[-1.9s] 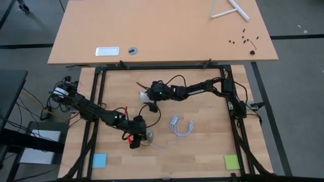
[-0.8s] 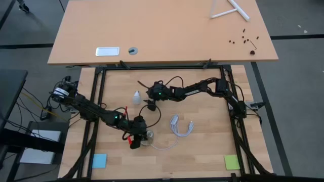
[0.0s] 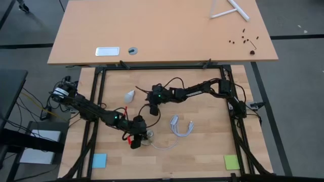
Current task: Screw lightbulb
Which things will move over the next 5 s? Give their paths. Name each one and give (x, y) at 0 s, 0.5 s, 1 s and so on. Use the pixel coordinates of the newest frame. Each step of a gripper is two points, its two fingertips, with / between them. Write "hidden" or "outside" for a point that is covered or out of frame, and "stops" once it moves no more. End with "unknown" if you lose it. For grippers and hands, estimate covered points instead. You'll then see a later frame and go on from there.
white light bulb: (130, 97) (130, 97) (135, 98) (140, 98) (141, 98) (144, 98) (147, 90) (149, 82) (151, 78) (154, 84) (153, 90)
robot's left gripper: (147, 133)/(147, 138) (150, 129)/(150, 137) (145, 121)/(146, 130) (132, 106)/(133, 107) (135, 95)/(135, 95) (139, 99)/(139, 99) (135, 89)/(135, 89) (143, 84)/(143, 84) (144, 74)/(144, 74) (154, 79)/(154, 79) (151, 82)/(151, 82)
robot's right gripper: (145, 104)/(146, 100) (150, 102)/(150, 102) (156, 102)/(156, 102) (161, 104)/(161, 104) (162, 100)/(162, 100) (163, 101)/(163, 101) (160, 101)/(160, 100) (161, 97)/(161, 97) (161, 96)/(161, 96) (164, 98)/(164, 98) (162, 98)/(163, 93)

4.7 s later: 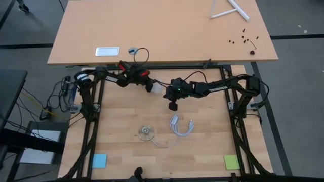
white light bulb: (156, 88) (152, 92) (147, 95) (142, 99) (145, 94) (149, 89) (146, 81) (138, 77) (134, 76) (132, 75) (135, 74)
robot's left gripper: (156, 82)/(156, 82) (145, 87)/(145, 87) (144, 89)/(144, 89) (137, 95)/(137, 95) (143, 102)/(143, 102) (142, 85)/(142, 85) (146, 88)/(146, 88) (137, 81)/(140, 84) (132, 80)/(139, 82) stops
robot's right gripper: (163, 97)/(163, 97) (162, 100)/(163, 93) (159, 106)/(161, 99) (160, 105)/(161, 98) (159, 105)/(160, 98) (158, 97)/(159, 90) (158, 97)/(159, 90) stops

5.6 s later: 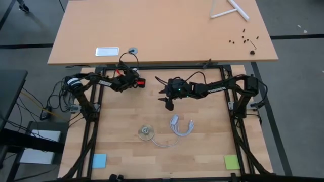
white light bulb: (135, 74) (143, 76) (151, 82) (159, 92) (163, 98) (165, 98) (165, 97) (167, 98) (168, 99) stops
robot's left gripper: (133, 79)/(140, 80) (139, 80)/(142, 81) (147, 84)/(149, 86) (154, 93)/(156, 96) (159, 98)/(159, 101) (160, 96)/(160, 100) (160, 96)/(161, 100) (160, 97)/(161, 101) (164, 98)/(164, 101) stops
robot's right gripper: (158, 99)/(159, 93) (158, 99)/(159, 93) (163, 94)/(164, 88) (170, 99)/(170, 89) (170, 103)/(170, 91) (166, 104)/(166, 92) (165, 103)/(166, 91) (165, 104)/(166, 92) stops

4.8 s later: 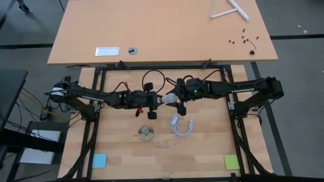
white light bulb: (170, 99) (169, 98) (170, 98) (170, 98) (171, 98) (171, 99) (172, 102) (170, 105) (164, 112) (162, 114) (161, 115)
round lamp socket base with white cord: (146, 133) (146, 133) (146, 133) (147, 133) (147, 133) (155, 130) (161, 123) stops
robot's left gripper: (163, 96)/(164, 101) (162, 95)/(163, 102) (153, 100)/(154, 108) (139, 116)/(141, 123) (142, 128)/(144, 134) (152, 126)/(153, 131) (157, 119)/(158, 121) stops
robot's right gripper: (166, 104)/(166, 94) (166, 103)/(166, 94) (167, 103)/(167, 93) (167, 103)/(167, 93) (168, 104)/(168, 94) (168, 105)/(168, 95) (170, 108)/(170, 98) (168, 113)/(167, 103) (164, 119)/(162, 109) (165, 122)/(162, 112) (165, 124)/(163, 115)

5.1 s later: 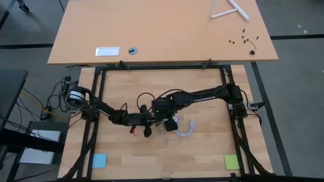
robot's right gripper: (165, 124)/(162, 115) (164, 124)/(161, 115) (162, 123)/(159, 113) (163, 123)/(159, 113) (163, 123)/(159, 112) (163, 124)/(158, 112) (164, 122)/(160, 113) (162, 121)/(162, 112) (160, 122)/(162, 111) (163, 122)/(158, 109) (166, 124)/(158, 113)

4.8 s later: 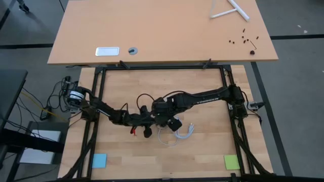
robot's right gripper: (166, 124)/(158, 113) (165, 122)/(159, 114) (165, 121)/(162, 112) (162, 122)/(160, 113) (163, 121)/(161, 113) (166, 118)/(164, 110) (170, 112)/(169, 107) (169, 108)/(169, 108) (163, 112)/(163, 109) (161, 114)/(160, 109) (161, 117)/(158, 109)

